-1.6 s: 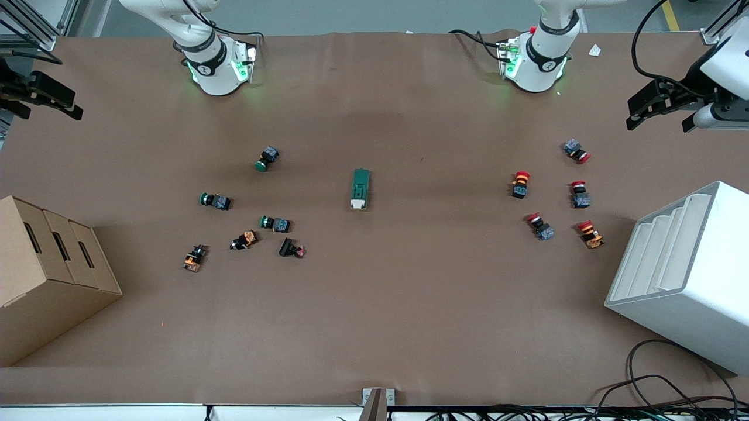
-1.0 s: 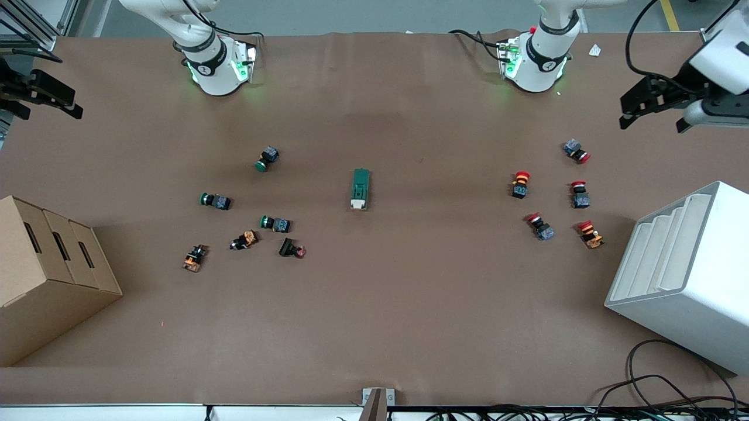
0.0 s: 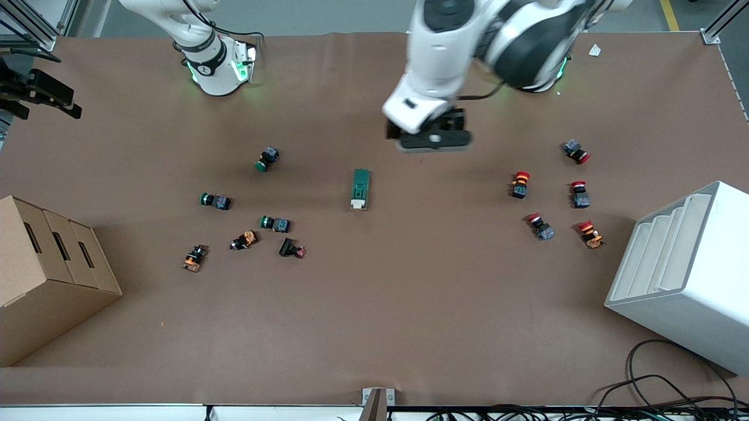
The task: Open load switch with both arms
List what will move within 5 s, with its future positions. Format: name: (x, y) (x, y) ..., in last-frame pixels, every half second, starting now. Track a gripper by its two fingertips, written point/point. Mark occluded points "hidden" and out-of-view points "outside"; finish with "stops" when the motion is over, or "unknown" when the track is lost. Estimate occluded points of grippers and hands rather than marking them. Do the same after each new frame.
robot's left gripper: (402, 144)/(443, 142) (351, 151)/(384, 142) (342, 156)/(371, 149) (344, 161)/(372, 159) (352, 169)/(380, 169) stops
robot's right gripper: (30, 115)/(79, 114) (20, 114)/(70, 113) (40, 135)/(86, 135) (84, 136)/(126, 149) (178, 146)/(210, 172) (273, 172)/(291, 203) (321, 191)/(331, 222) (341, 190)/(349, 219) (352, 183)/(359, 212) (353, 165)/(362, 194) (349, 151)/(359, 180)

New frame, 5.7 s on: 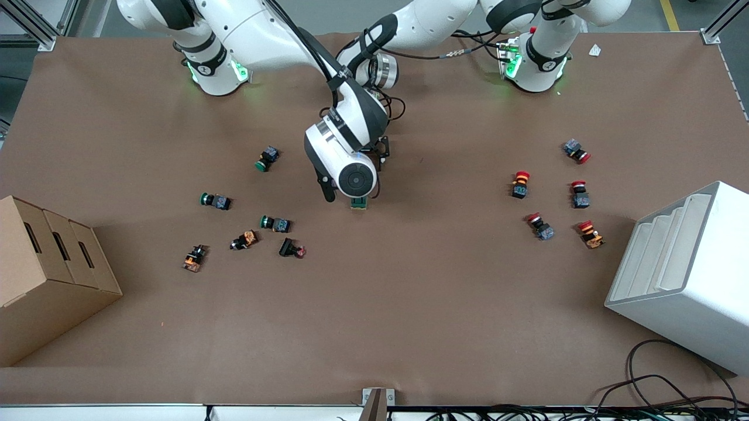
robot's left gripper: (351, 172)/(379, 172) (351, 172)/(379, 172) (351, 172)/(379, 172) (351, 172)/(379, 172) (348, 168)/(377, 163) (336, 161)/(367, 150) (373, 163)/(412, 148) (481, 183)/(527, 170) (588, 166)/(641, 160) (619, 131)/(670, 134) (619, 118)/(671, 121)
robot's right gripper: (350, 146)/(360, 175) (350, 146)/(360, 174) (350, 145)/(360, 173) (310, 170)/(329, 197) (210, 191)/(245, 209) (113, 204)/(154, 208) (64, 198)/(106, 200) (50, 187)/(93, 189) (66, 190)/(110, 189) (54, 174)/(99, 174) (45, 145)/(92, 144)

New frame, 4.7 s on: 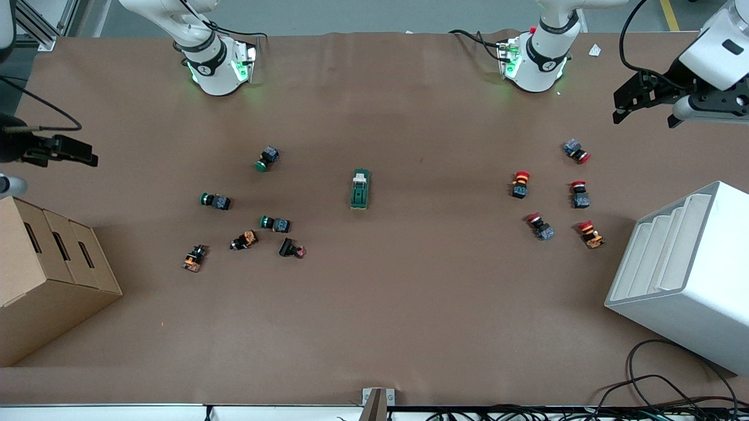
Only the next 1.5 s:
robot's right gripper: (49, 163)/(95, 162) (41, 135)/(88, 134) (30, 125)/(79, 124) (30, 124)/(78, 123)

